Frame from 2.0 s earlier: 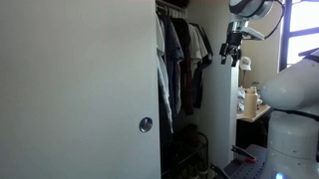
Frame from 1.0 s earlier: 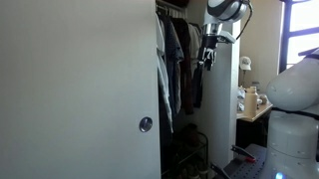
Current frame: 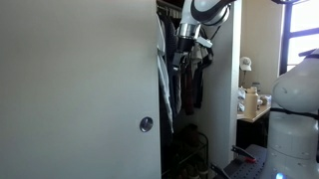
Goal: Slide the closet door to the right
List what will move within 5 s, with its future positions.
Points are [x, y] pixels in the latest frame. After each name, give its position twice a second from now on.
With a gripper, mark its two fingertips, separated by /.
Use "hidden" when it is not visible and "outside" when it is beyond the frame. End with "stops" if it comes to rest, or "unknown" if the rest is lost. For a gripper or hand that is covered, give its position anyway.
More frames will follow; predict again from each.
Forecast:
gripper: [181, 73]/[175, 75] [175, 75]/[167, 78] [171, 84]/[161, 88] [164, 98]/[154, 104] [162, 100]/[151, 106] [160, 104]/[149, 110] [163, 111]/[149, 119] [167, 118]/[152, 128] [170, 118]/[155, 130] [168, 119]/[153, 129] [165, 118]/[149, 128]

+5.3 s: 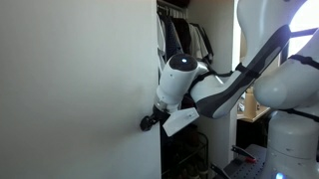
white sliding closet door: [79, 89] [80, 89] [82, 89] [85, 89] [88, 89] [90, 89] [92, 89] [94, 89] stops
gripper: [163, 120]/[148, 129] [164, 119]/[149, 129] [168, 116]/[152, 125] [175, 112]/[160, 122] [184, 110]/[169, 119] [190, 108]/[176, 117] [193, 106]/[179, 116] [196, 104]/[183, 114] [205, 99]/[193, 110] [211, 95]/[199, 107] [214, 92]/[202, 104]

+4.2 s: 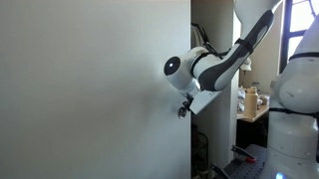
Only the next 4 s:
gripper: [207, 98]/[195, 109] [214, 93]/[202, 105] [214, 92]/[202, 104] [214, 92]/[202, 104] [207, 91]/[195, 102] [207, 87]/[194, 98] [209, 80]/[194, 89] [212, 75]/[195, 81] [213, 73]/[196, 79]

